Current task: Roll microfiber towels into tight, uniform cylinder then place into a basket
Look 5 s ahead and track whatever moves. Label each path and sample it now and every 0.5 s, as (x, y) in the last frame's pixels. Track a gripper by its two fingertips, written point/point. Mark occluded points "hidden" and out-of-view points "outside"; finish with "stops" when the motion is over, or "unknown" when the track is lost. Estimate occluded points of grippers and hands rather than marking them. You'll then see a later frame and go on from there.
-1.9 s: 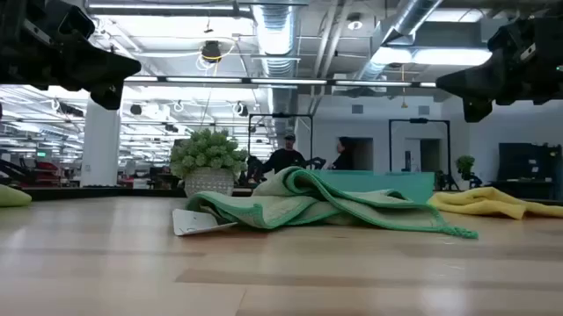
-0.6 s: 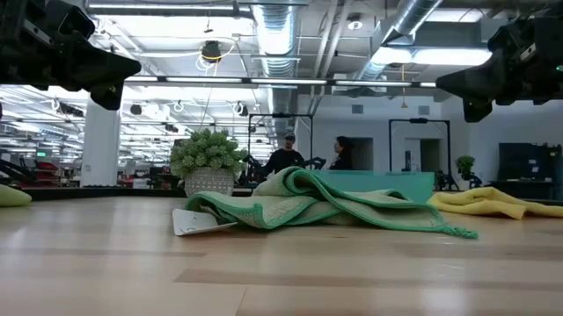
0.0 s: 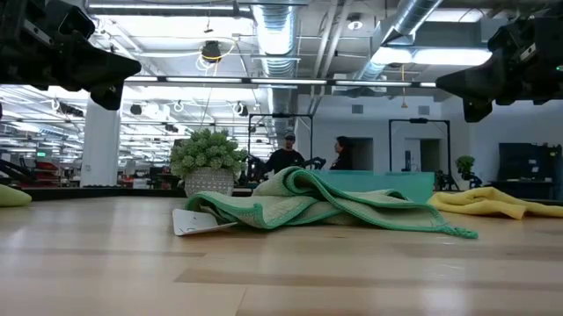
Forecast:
green microfiber towel: (318, 202) (318, 202) (318, 202) (318, 202) (318, 202) (318, 202) (316, 202) (311, 201) (304, 196) (303, 197) (305, 200)
robot's right gripper: (436, 84)/(435, 86) (436, 83)/(435, 85) (438, 53)/(437, 56) (428, 74)/(424, 82) (466, 121)/(438, 138) (424, 218)/(418, 217) (392, 162)/(391, 162) (437, 234)/(428, 229) (381, 211)/(381, 210) (409, 32)/(409, 33) (438, 131)/(413, 131)

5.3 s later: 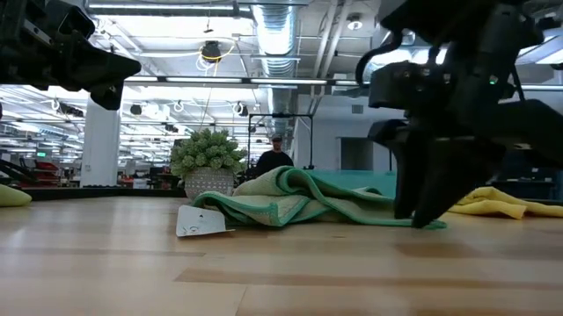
green microfiber towel: (305, 200) (299, 197) (372, 94) (483, 46) (145, 9) (293, 176) (346, 214) (349, 216) (352, 217) (398, 198) (444, 180)
robot's left gripper: (136, 68)/(136, 68) (136, 68)/(136, 68) (136, 68)/(136, 68) (136, 68)/(136, 68) (136, 68)/(136, 68) (136, 68)/(136, 68) (136, 68)/(136, 68) (136, 68)/(136, 68) (136, 68)/(136, 68) (138, 68)/(138, 68) (148, 76)/(148, 76)
robot's right gripper: (422, 226)/(401, 217) (401, 180)/(399, 180) outside outside outside outside (417, 136)/(417, 135) outside/(493, 135) outside outside outside

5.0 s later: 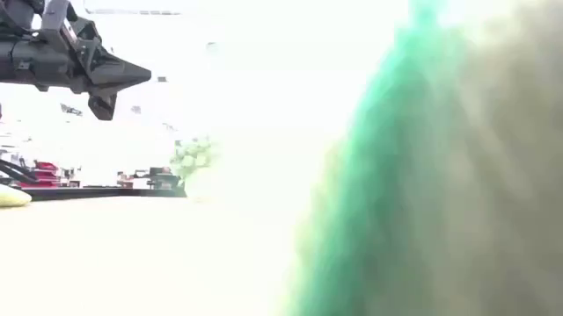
green microfiber towel: (444, 180) (396, 235) (396, 207) (398, 206) (369, 215) (347, 226) (350, 226) (369, 211) (383, 180) (383, 183) (371, 160)
robot's left gripper: (148, 76)/(148, 76) (135, 78)/(135, 78) (162, 110)/(162, 110) (217, 229)/(217, 229) (200, 220)/(200, 220) (181, 176)/(181, 176) (163, 191)/(163, 191) (212, 151)/(212, 151) (245, 155)/(251, 159) (216, 204)/(219, 211) (225, 221)/(219, 221)
robot's right gripper: outside (369, 154)/(368, 155) (375, 156)/(377, 155) (384, 182)/(381, 185) (454, 191)/(425, 200) (372, 107)/(361, 126) (400, 205)/(392, 204) (371, 130)/(371, 130) (391, 35)/(391, 36) (400, 47)/(400, 48) outside

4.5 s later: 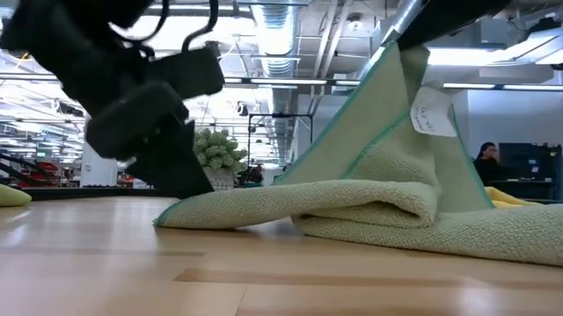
green microfiber towel: (383, 183) (371, 160) (359, 137) (347, 114) hidden (295, 197) (302, 206) (311, 216) (317, 222) (297, 227) (285, 232)
robot's left gripper: (216, 204)/(219, 211) (225, 221)/(219, 221) (233, 138)/(233, 138) outside outside (162, 61)/(162, 61) (185, 129)/(185, 129) (198, 117)/(200, 120) (201, 145)/(204, 150) (132, 239)/(123, 245) (174, 152)/(174, 155)
robot's right gripper: (400, 47)/(400, 48) outside outside outside outside (413, 65)/(413, 66) (392, 127)/(393, 127) (393, 133)/(396, 132) (400, 144)/(405, 141) (416, 232)/(409, 227) (409, 152)/(401, 159)

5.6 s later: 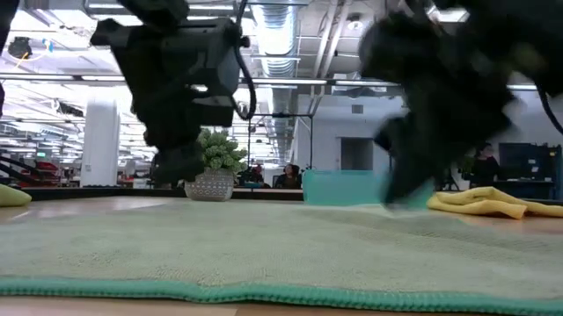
green microfiber towel: (283, 237) (283, 237) (283, 237) (283, 237) (283, 238) (283, 239) (283, 242) (283, 231) (282, 198) (292, 198) (295, 207)
robot's left gripper: (187, 180)/(187, 180) (166, 168)/(166, 168) (92, 173)/(92, 173) outside outside outside outside outside (86, 66)/(86, 66) (132, 150)/(132, 150) (142, 184)/(142, 184)
robot's right gripper: (402, 206)/(389, 210) (433, 221)/(420, 216) (466, 191)/(443, 190) outside outside outside outside outside (541, 137)/(537, 137) (442, 170)/(441, 168) (416, 183)/(416, 181)

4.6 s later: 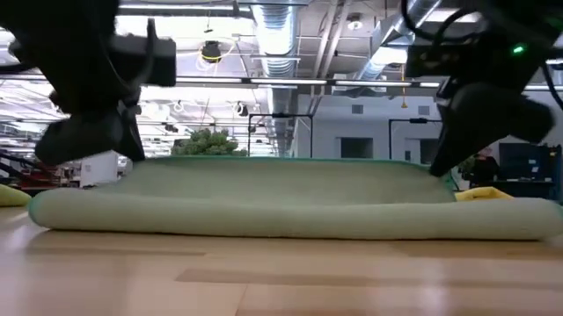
green microfiber towel: (295, 200) (296, 209) (299, 204) (302, 199) (295, 183) (296, 185) (306, 201) (312, 212) stops
robot's left gripper: (134, 156)/(134, 156) (143, 185)/(143, 185) (125, 144)/(125, 144) (124, 114)/(124, 114) (86, 126)/(86, 126) (104, 92)/(104, 92) (143, 175)/(143, 175) (161, 177)/(161, 177) (167, 155)/(167, 164) (152, 177)/(151, 180) (159, 173)/(159, 174)
robot's right gripper: (436, 173)/(436, 172) (419, 187)/(419, 186) (484, 134)/(481, 135) (476, 96)/(473, 97) (444, 158)/(443, 158) (448, 112)/(447, 112) (432, 190)/(432, 189) (435, 194)/(435, 191) (433, 183)/(433, 172) (435, 180)/(431, 172) (442, 210)/(438, 206)

